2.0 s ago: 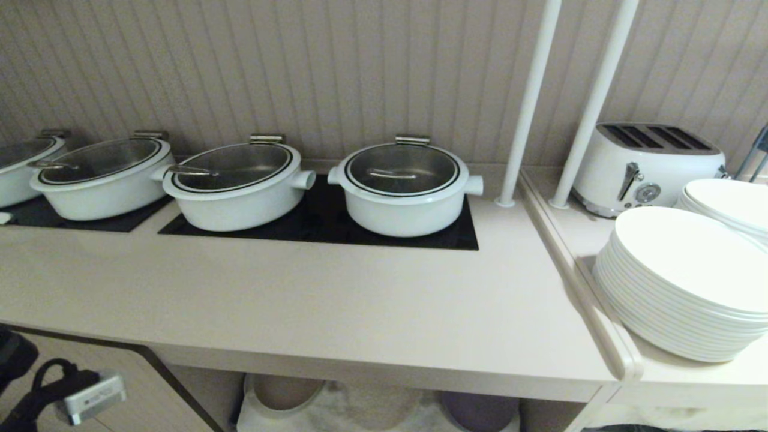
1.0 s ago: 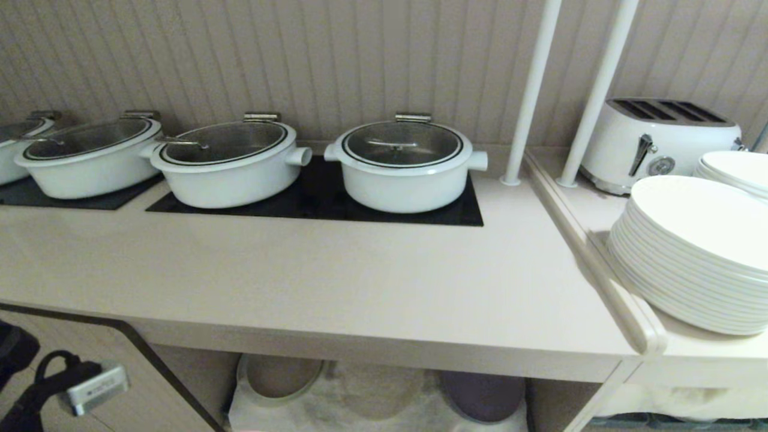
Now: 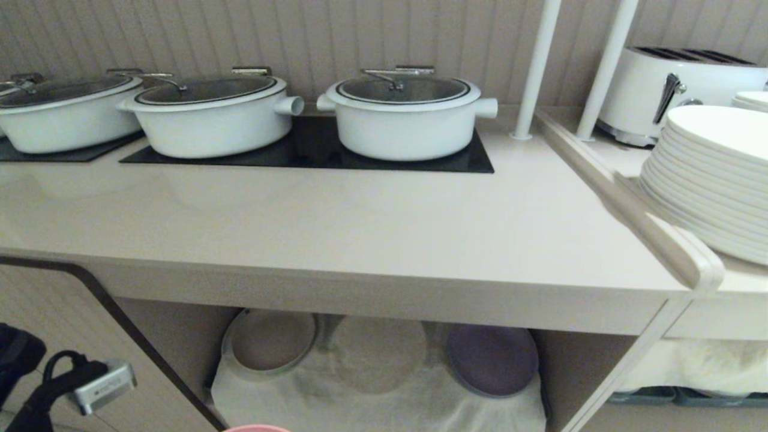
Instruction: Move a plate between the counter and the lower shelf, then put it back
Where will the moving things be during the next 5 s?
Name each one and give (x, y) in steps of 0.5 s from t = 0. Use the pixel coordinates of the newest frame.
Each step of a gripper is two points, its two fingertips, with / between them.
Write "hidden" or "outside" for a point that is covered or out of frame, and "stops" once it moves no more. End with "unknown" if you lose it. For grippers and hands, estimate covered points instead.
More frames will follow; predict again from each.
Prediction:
pink plate: (240, 431) (241, 431) (241, 431) (246, 431) (257, 431) (270, 431) (289, 431) (299, 424) (318, 404) (339, 382) (348, 365)
robot's left gripper: outside outside outside outside outside outside outside (237, 407)/(239, 408) (266, 386)/(268, 386) (287, 373)/(288, 373) (292, 364)/(294, 364)

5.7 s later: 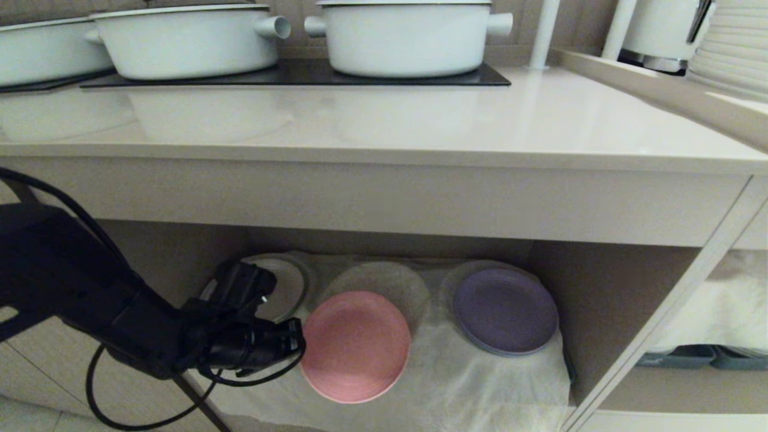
pink plate: (354, 346) (360, 333) (367, 320) (372, 309) stops
robot's left gripper: (302, 350)/(303, 349) (308, 333)/(310, 332) (317, 324)/(318, 324) (322, 320)/(323, 319) (324, 318)/(325, 318) (324, 321)/(326, 320) (324, 322)/(325, 321) (312, 328)/(338, 314) (301, 332)/(339, 311) (283, 348)/(332, 323) (262, 370)/(319, 344)

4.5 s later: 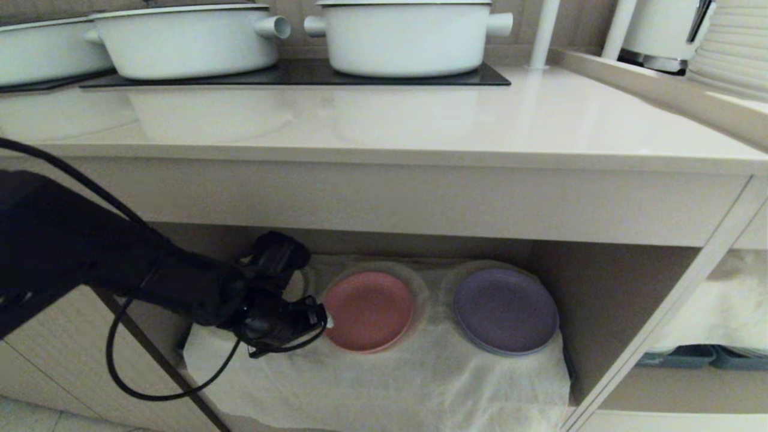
robot's left gripper: (282, 349)/(331, 324) (261, 372)/(319, 347) (244, 401)/(308, 378) outside/(273, 428) (222, 430)/(228, 429) (202, 394)/(204, 394) (158, 374)/(160, 375) outside outside outside outside

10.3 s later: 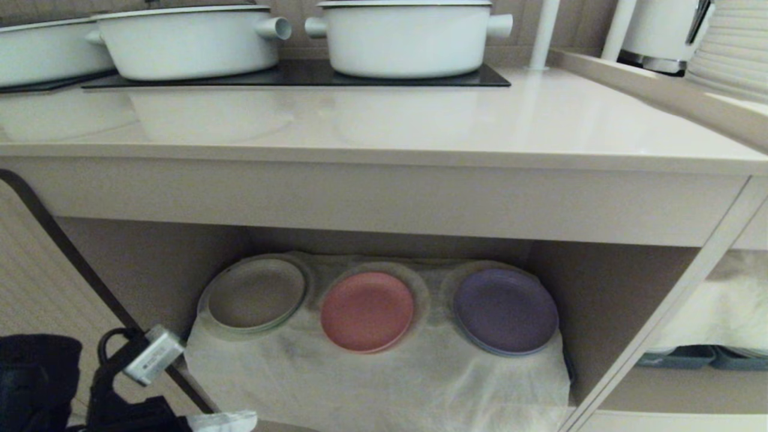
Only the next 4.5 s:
robot's left gripper: (256, 417)/(257, 418) (288, 382)/(289, 382) (301, 365)/(303, 364) (322, 354)/(323, 353) (321, 344)/(322, 343) (328, 331)/(330, 330) (333, 329)/(334, 328) (319, 344)/(320, 343) (315, 358)/(317, 357) (322, 347)/(323, 346)

